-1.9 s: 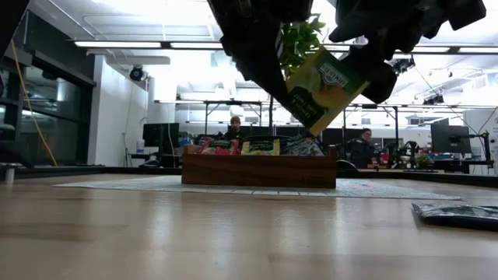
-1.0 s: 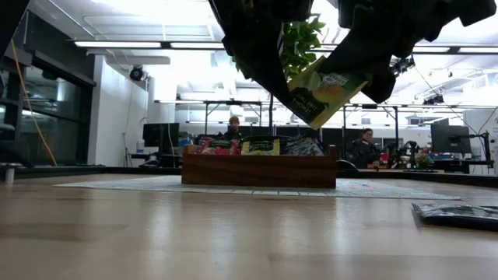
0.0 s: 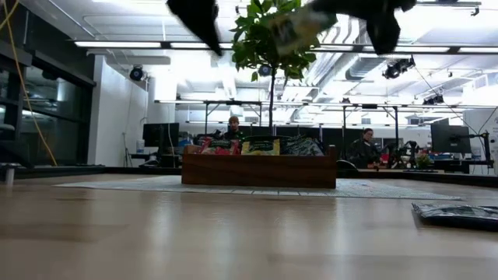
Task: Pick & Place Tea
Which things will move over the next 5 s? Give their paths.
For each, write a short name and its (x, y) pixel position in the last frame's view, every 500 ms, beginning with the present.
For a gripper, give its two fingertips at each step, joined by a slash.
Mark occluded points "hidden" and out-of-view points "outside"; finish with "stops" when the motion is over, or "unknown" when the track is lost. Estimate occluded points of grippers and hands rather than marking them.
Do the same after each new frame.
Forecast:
robot's left gripper: (218, 51)/(218, 51) outside outside outside outside outside outside outside outside outside outside
robot's right gripper: (312, 11)/(312, 12) outside outside outside outside outside outside outside outside outside outside

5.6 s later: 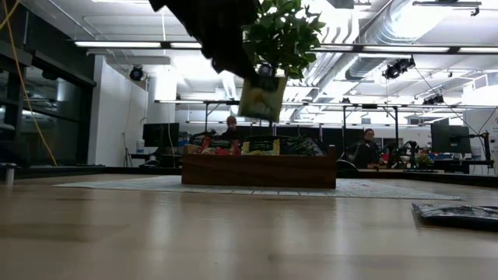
yellow tea packet: (262, 98) (261, 120) (259, 141) (260, 155) (260, 161) stops
robot's left gripper: (258, 68)/(258, 68) (258, 107)/(258, 107) (259, 110)/(259, 110) (262, 123)/(262, 123) (261, 124)/(263, 121) (257, 86)/(257, 81) (276, 46)/(274, 43) (327, 34)/(327, 34) outside (472, 83)/(472, 83) (462, 150)/(462, 150)
robot's right gripper: outside outside outside outside outside outside outside (435, 63)/(435, 92) (489, 120)/(493, 148) outside/(496, 189) (495, 181)/(492, 200)

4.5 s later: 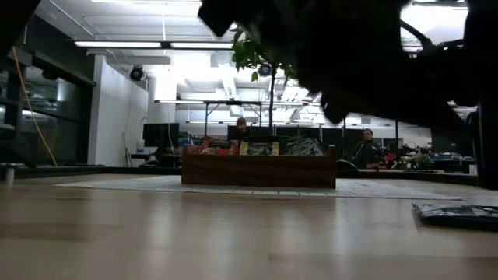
black tea packet: (465, 215) (465, 215) (475, 207) (483, 204) (484, 204) (484, 204) (481, 203) (463, 190) (394, 124) (330, 95) (305, 113)
robot's left gripper: (472, 83)/(472, 83) (462, 150)/(462, 150) (460, 206)/(460, 206) (456, 261)/(456, 261) (453, 259)/(453, 259) (453, 260)/(453, 260) (402, 181)/(405, 180) (303, 105)/(300, 104) (224, 95)/(222, 91) (208, 67)/(206, 59) (205, 53)/(202, 43)
robot's right gripper: outside/(496, 189) (495, 181)/(492, 200) outside outside outside outside outside (491, 201)/(491, 202) (403, 107)/(403, 107) (323, 74)/(323, 74) (310, 112)/(310, 112)

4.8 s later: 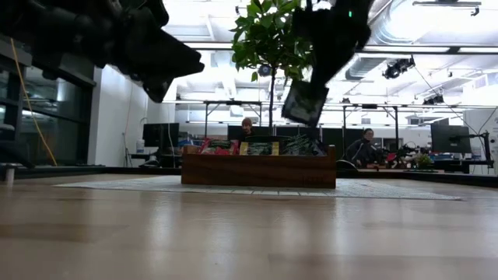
black tea packet: (304, 103) (306, 128) (301, 149) (300, 157) stops
robot's left gripper: (205, 54)/(202, 45) (205, 53)/(202, 44) (205, 54)/(202, 44) (205, 54)/(202, 44) (204, 44)/(201, 34) (165, 38)/(162, 30) (142, 45)/(140, 40) (146, 47)/(143, 42) (151, 55)/(149, 50) (152, 73)/(151, 68) (151, 69)/(148, 68)
robot's right gripper: (309, 95)/(309, 95) (311, 122)/(311, 122) (317, 151)/(317, 151) (310, 147)/(310, 148) (303, 122)/(303, 129) (323, 41)/(324, 55) outside/(357, 6) outside/(382, 7) (389, 16)/(382, 37) (378, 56)/(377, 71) (387, 60)/(380, 76)

